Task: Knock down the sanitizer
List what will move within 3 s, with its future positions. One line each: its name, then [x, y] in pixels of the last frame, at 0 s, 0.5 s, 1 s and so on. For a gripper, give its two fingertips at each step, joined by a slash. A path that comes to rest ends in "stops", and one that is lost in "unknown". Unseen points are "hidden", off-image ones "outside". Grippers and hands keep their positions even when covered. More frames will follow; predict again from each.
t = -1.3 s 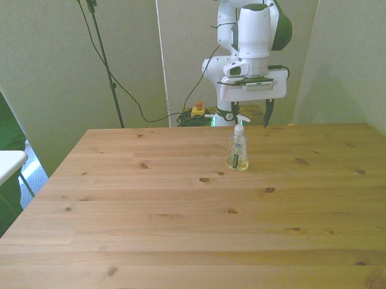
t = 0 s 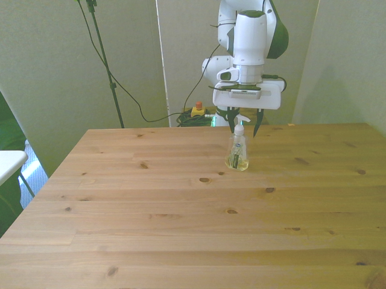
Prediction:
clear sanitizer pump bottle: [238, 149] [238, 149] [238, 149] [233, 172] [230, 190] stops
robot gripper: [233, 134]/[254, 137] [236, 138]/[249, 141] [239, 146]/[241, 147] [227, 154]/[230, 154] [217, 162]/[220, 162] [214, 166]/[218, 167] [215, 166]/[221, 167]

